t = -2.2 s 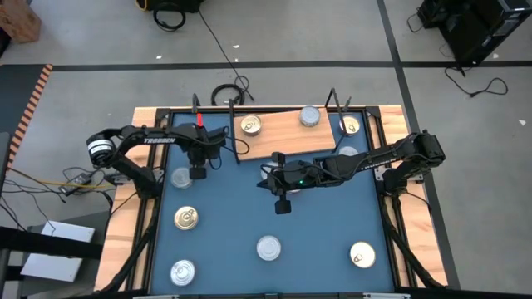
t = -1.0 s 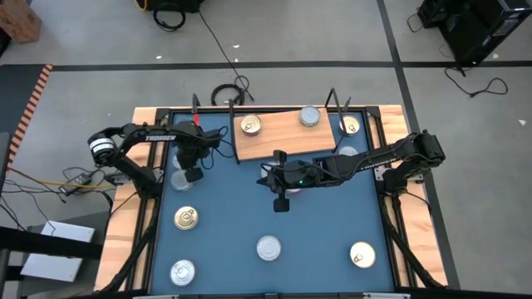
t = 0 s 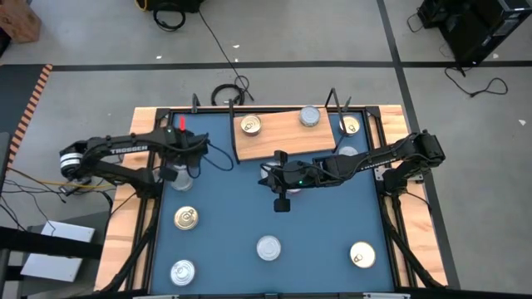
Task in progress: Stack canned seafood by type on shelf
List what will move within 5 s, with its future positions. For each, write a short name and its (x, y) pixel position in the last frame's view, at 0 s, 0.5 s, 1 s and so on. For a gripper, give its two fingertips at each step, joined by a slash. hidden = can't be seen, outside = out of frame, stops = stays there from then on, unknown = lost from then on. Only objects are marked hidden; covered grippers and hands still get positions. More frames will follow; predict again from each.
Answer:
robot's left gripper: (179, 157)/(179, 157) (188, 156)/(187, 157) (187, 160)/(187, 161) (190, 164)/(190, 164) (194, 168)/(194, 168) (197, 170)/(197, 170) (196, 170)/(196, 170) (196, 169)/(196, 169) (196, 169)/(195, 169) (195, 169)/(195, 169) (197, 163)/(197, 164)
robot's right gripper: (259, 183)/(259, 183) (259, 183)/(259, 183) (259, 184)/(259, 184) (259, 184)/(259, 184) (263, 173)/(264, 173) (275, 160)/(275, 160) (283, 156)/(284, 155) (280, 158)/(280, 158) (274, 154)/(275, 154) (273, 152)/(273, 152) (273, 161)/(273, 161)

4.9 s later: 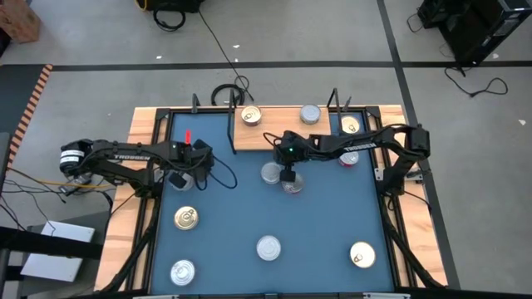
robot's left gripper: (197, 164)/(197, 164) (198, 160)/(197, 160) (201, 162)/(201, 163) (202, 165)/(202, 165) (206, 169)/(205, 170) (210, 174)/(210, 174) (218, 183)/(218, 183) (231, 194)/(231, 194) (239, 198)/(239, 198) (221, 176)/(221, 176) (208, 161)/(208, 161)
robot's right gripper: (274, 159)/(274, 159) (273, 163)/(273, 163) (269, 168)/(269, 167) (267, 173)/(267, 172) (264, 180)/(264, 179) (264, 188)/(264, 187) (267, 196)/(267, 196) stops

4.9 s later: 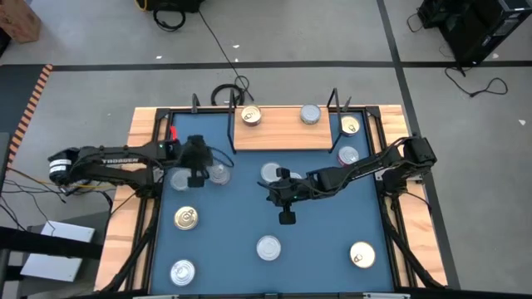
red-labeled silver can: (219, 174) (222, 178) (226, 181) (234, 186) (241, 190) stops
robot's left gripper: (209, 162)/(209, 163) (208, 163)/(208, 163) (214, 174)/(214, 174) (226, 184)/(226, 184) (238, 189)/(238, 190) (232, 185)/(232, 185) (229, 181)/(229, 181) stops
robot's right gripper: (267, 200)/(267, 200) (267, 200)/(267, 200) (267, 199)/(267, 198) (269, 200)/(269, 199) (265, 208)/(264, 207) (256, 202)/(256, 202) (248, 197)/(248, 197) (244, 201)/(244, 197) (245, 205)/(244, 199) (247, 202)/(246, 197) (248, 202)/(247, 197)

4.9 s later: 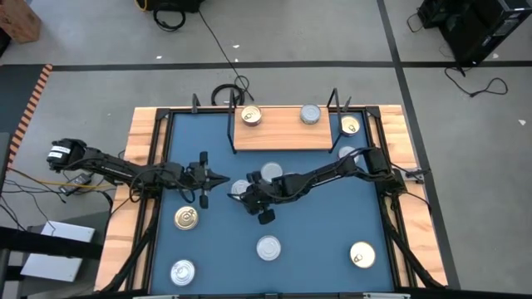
red-labeled silver can: (241, 190) (242, 189) (245, 187) (244, 192) (244, 196) (247, 194) (254, 187) (256, 175) hidden (257, 174) (244, 197)
robot's right gripper: (248, 201)/(247, 196) (249, 199)/(247, 195) (249, 197)/(249, 196) (245, 199)/(245, 199) (242, 200)/(242, 200) (243, 194)/(243, 194) (248, 188)/(249, 188) (252, 189)/(253, 187) (258, 187)/(257, 183) (256, 186)/(256, 184) (248, 197)/(248, 197)

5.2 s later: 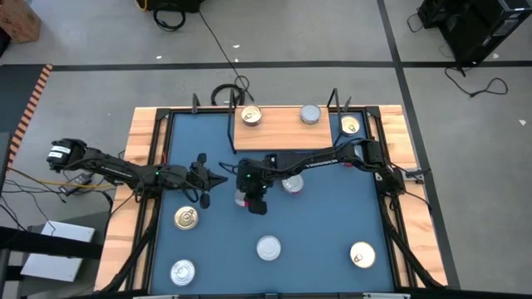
red-labeled silver can: (244, 197) (244, 199) (245, 197) (246, 191) (244, 190) (244, 189) hidden hidden (250, 177) (274, 135) (278, 120)
robot's right gripper: (245, 202)/(245, 202) (243, 199)/(243, 199) (244, 195)/(244, 195) (245, 186)/(245, 185) (240, 184)/(242, 178) (243, 200)/(244, 183) (244, 198)/(246, 182) (244, 194)/(245, 186) (251, 176)/(251, 168) (272, 142)/(272, 135) (275, 128)/(275, 120)

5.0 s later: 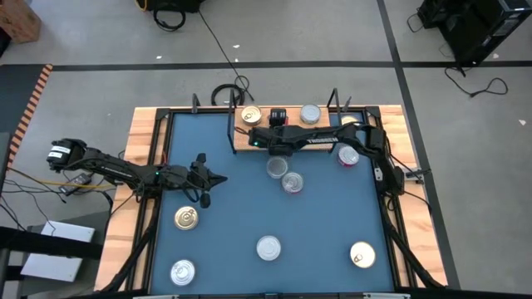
robot's left gripper: (227, 179)/(227, 180) (227, 179)/(227, 180) (227, 179)/(227, 180) (227, 180)/(227, 180) (227, 179)/(227, 179) (227, 179)/(227, 179) (227, 178)/(228, 178) (228, 177)/(228, 178) (231, 196)/(231, 196) (220, 209)/(220, 209) (230, 208)/(230, 209)
robot's right gripper: (275, 128)/(275, 120) (275, 131)/(276, 122) (275, 130)/(277, 121) (272, 123)/(272, 123) (282, 121)/(282, 121) (282, 116)/(283, 116) (280, 113)/(280, 113) (275, 134)/(275, 133) (276, 173)/(276, 173) (285, 197)/(285, 196) (286, 208)/(287, 202)

